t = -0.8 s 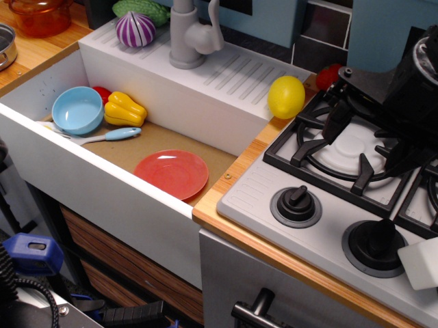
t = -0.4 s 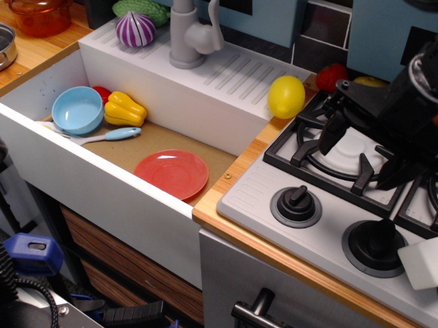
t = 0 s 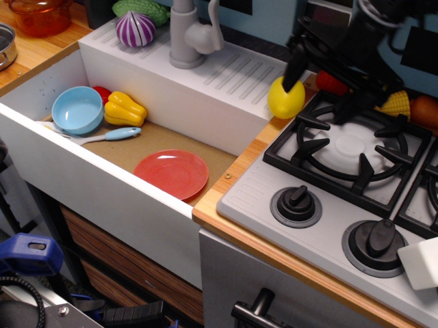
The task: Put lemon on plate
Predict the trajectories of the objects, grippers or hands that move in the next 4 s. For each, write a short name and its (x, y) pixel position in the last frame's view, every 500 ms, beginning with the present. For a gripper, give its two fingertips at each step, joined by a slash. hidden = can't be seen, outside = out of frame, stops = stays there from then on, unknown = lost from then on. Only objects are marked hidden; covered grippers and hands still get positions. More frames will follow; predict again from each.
yellow lemon: (286, 97) (286, 97) (286, 97) (283, 95) (276, 93) (269, 91) (262, 89) (227, 113) (182, 157)
black robot gripper: (286, 90)/(339, 122) (263, 69)/(307, 99) (250, 68)/(289, 94) (247, 73)/(285, 97) (244, 79)/(283, 102) (241, 85)/(279, 108) (237, 91)/(276, 113) (205, 116)/(243, 139) (160, 160)/(198, 183)

